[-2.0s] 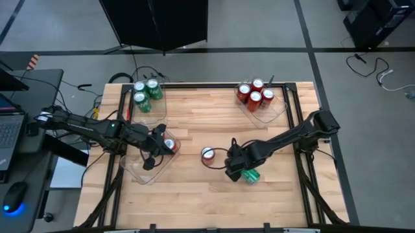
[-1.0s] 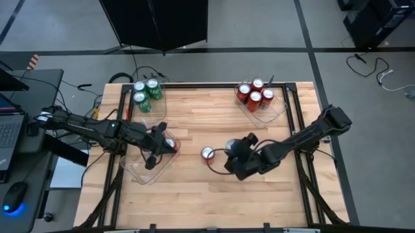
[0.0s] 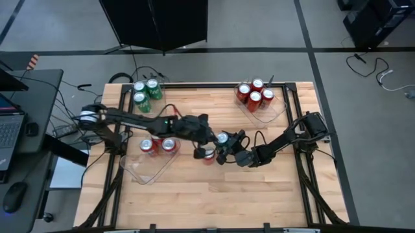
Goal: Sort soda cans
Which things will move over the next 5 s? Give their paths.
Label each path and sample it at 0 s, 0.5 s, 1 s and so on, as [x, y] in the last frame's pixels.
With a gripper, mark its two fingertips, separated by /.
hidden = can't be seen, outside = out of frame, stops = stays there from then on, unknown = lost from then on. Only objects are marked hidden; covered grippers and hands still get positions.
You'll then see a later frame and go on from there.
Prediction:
green soda can: [222, 141] [222, 142] [222, 144] [221, 143] [221, 143] [221, 143] [222, 143] [218, 141] [212, 137] [206, 134] [205, 134]
robot's left gripper: [218, 139]/[218, 139] [222, 140]/[222, 140] [222, 141]/[222, 141] [223, 140]/[223, 140] [213, 136]/[213, 136] [191, 132]/[191, 132] [187, 135]/[187, 135] stops
robot's right gripper: [214, 141]/[222, 132] [212, 143]/[220, 134] [210, 147]/[219, 135] [213, 148]/[221, 134] [216, 151]/[222, 137] [212, 149]/[218, 135] [224, 156]/[227, 147] [230, 153]/[230, 153] [222, 146]/[222, 146] [214, 137]/[214, 137] [211, 141]/[211, 141]

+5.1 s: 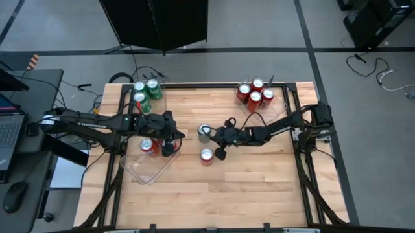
green soda can: [204, 133] [197, 128] [197, 128] [197, 128] [197, 128] [198, 129] [193, 123] [180, 109] [167, 95] [155, 99] [154, 101]
robot's left gripper: [185, 136]/[185, 136] [186, 128]/[186, 128] [196, 124]/[197, 132] [195, 119]/[199, 134] [195, 115]/[200, 130] [198, 119]/[203, 134] [198, 120]/[204, 131] [198, 114]/[203, 124] [165, 89]/[174, 96] [151, 93]/[162, 98] [151, 95]/[161, 99]
robot's right gripper: [210, 139]/[210, 139] [204, 131]/[204, 131] [212, 137]/[213, 135] stops

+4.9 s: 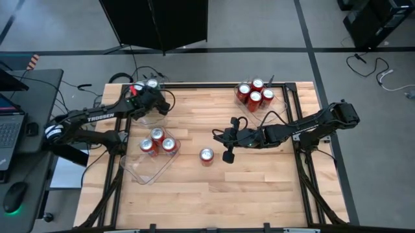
red soda can: [207, 157] [207, 157] [207, 157] [207, 157] [207, 157] [207, 157] [207, 157] [207, 157] [204, 156] [185, 156] [159, 154]
robot's left gripper: [152, 94]/[162, 99] [152, 95]/[162, 100] [152, 94]/[164, 99] [153, 91]/[164, 97] [149, 93]/[161, 98] [147, 91]/[160, 98] [157, 88]/[166, 95] [168, 100]/[168, 100] [165, 104]/[165, 104] [161, 101]/[161, 101] [158, 100]/[158, 100]
robot's right gripper: [214, 138]/[214, 138] [214, 138]/[214, 138] [214, 138]/[214, 138] [213, 139]/[214, 137] [212, 140]/[213, 136] [212, 140]/[214, 135] [210, 150]/[211, 141] [205, 161]/[206, 146] [204, 162]/[205, 149] [184, 162]/[184, 148] [155, 161]/[156, 147]

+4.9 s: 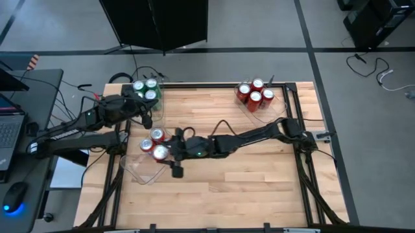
red soda can: [160, 154] [157, 155] [161, 156] [164, 154] [167, 152] [169, 151] [169, 151] [169, 151] [169, 151] [169, 151] [174, 144]
red soda can: [170, 147] hidden hidden hidden hidden [174, 137] [174, 137] [174, 137] [174, 137] [174, 137] [181, 132]
red soda can: [149, 148] [149, 147] [152, 146] [153, 145] [155, 144] [156, 144] [156, 144] [156, 144] [156, 144] [156, 144] [162, 136]
red soda can: [159, 137] [159, 137] [161, 135] [161, 134] [162, 133] [162, 132] [162, 133] [162, 133] [162, 133] [162, 133] [170, 125]
clear plastic bin: [151, 158] [152, 158] [155, 156] [157, 154] [159, 152] [160, 150] [160, 150] [160, 150] [160, 150] [160, 150] [166, 142]
robot's left gripper: [158, 100]/[158, 100] [158, 101]/[158, 101] [158, 101]/[158, 101] [158, 101]/[158, 101] [158, 101]/[158, 101] [158, 101]/[158, 101] [163, 113]/[163, 113] [162, 135]/[162, 135] [158, 170]/[158, 170] [154, 184]/[154, 184] [157, 165]/[157, 165]
robot's right gripper: [158, 161]/[159, 147] [154, 160]/[155, 147] [161, 160]/[162, 147] [165, 158]/[167, 146] [166, 157]/[168, 142] [164, 159]/[166, 143] [172, 153]/[173, 140] [193, 145]/[193, 145] [201, 145]/[201, 145] stops

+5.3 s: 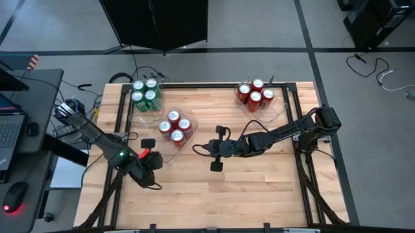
red soda can: [178, 138] [183, 132] [187, 126] [189, 123] [192, 118] [195, 111] [196, 110] [193, 108] [190, 105] stops
red soda can: [185, 127] [189, 121] [192, 115] [193, 111] [194, 107] [196, 100] [196, 99] [194, 97] [190, 94] stops
red soda can: [167, 130] [170, 125] [174, 120] [176, 118] [178, 115] [180, 109] [181, 108] [179, 106] [175, 104] stops
red soda can: [175, 120] [177, 114] [180, 109] [180, 106] [182, 104] [183, 97] [183, 96] [181, 95] [177, 93] stops
clear plastic bin: [171, 137] [175, 131] [180, 126] [182, 123] [184, 119] [188, 111] [188, 110] [185, 109] [181, 108] stops
robot's left gripper: [161, 160]/[161, 160] [176, 149]/[176, 149] [188, 145]/[188, 145] [181, 152]/[181, 152] [191, 144]/[191, 144] [206, 136]/[206, 136] [212, 123]/[212, 123] [209, 109]/[209, 109] [205, 102]/[205, 102] [208, 103]/[208, 103] [208, 113]/[208, 113]
robot's right gripper: [202, 147]/[202, 147] [205, 147]/[205, 147] [206, 147]/[206, 147] [207, 147]/[207, 147] [213, 145]/[213, 145] [216, 149]/[216, 149] [216, 148]/[216, 148] [219, 146]/[219, 146] [222, 141]/[222, 141] [253, 117]/[253, 117] [273, 105]/[273, 105]

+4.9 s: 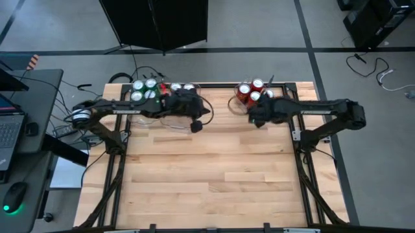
clear plastic bin: [261, 104] [261, 104] [258, 104] [240, 104] [226, 104] [221, 104] [216, 104] stops
dark red soda can: [243, 93] [243, 93] [241, 93] [227, 92] [217, 90] [213, 89] [209, 89] stops
dark red soda can: [256, 89] [256, 89] [255, 89] [241, 89] [232, 90] [228, 91] [223, 91] stops
dark red soda can: [254, 102] [254, 102] [252, 102] [235, 101] [222, 100] [216, 100] [211, 100] stops
dark red soda can: [267, 99] hidden [263, 98] [248, 101] [234, 103] [228, 104] [223, 104] stops
robot's left gripper: [210, 111]/[210, 111] [195, 118]/[195, 118] [190, 122]/[190, 122] [190, 121]/[190, 121] [187, 124]/[187, 124] [180, 133]/[180, 133] [182, 137]/[182, 137] [190, 129]/[190, 129] [192, 123]/[192, 123] [191, 126]/[191, 126] [191, 127]/[191, 127]
robot's right gripper: [270, 109]/[270, 109] [284, 99]/[284, 99] [287, 104]/[287, 104] [260, 107]/[260, 107] [241, 111]/[241, 111] [244, 97]/[244, 97] [230, 100]/[230, 100] [233, 98]/[233, 98] [231, 100]/[231, 100] [225, 111]/[225, 111] [239, 123]/[239, 123]

